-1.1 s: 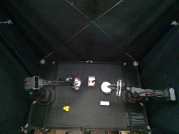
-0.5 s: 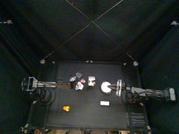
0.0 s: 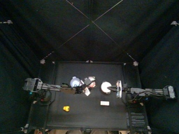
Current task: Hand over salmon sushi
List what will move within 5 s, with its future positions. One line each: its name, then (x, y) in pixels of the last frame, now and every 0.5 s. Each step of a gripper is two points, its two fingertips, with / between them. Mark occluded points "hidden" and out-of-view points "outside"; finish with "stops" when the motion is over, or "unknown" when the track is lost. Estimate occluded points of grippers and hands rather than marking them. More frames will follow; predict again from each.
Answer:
salmon sushi: (93, 84) (97, 85) (101, 85) (105, 86) (106, 86) (106, 86) (105, 89) (105, 91) (105, 92) stops
robot's left gripper: (91, 85)/(94, 89) (98, 88)/(100, 93) (102, 85)/(104, 90) (105, 85)/(107, 89) (106, 85)/(108, 90) (106, 84)/(108, 89) (105, 87)/(107, 92) (104, 89)/(106, 95) (105, 90)/(106, 96) stops
robot's right gripper: (108, 89)/(108, 88) (107, 91)/(107, 85) (108, 88)/(109, 83) (109, 86)/(111, 81) (111, 83)/(113, 79) (111, 83)/(113, 80) (110, 86)/(111, 82) (109, 94)/(109, 87) (108, 94)/(108, 87) (108, 95)/(108, 88) (108, 96)/(107, 89)

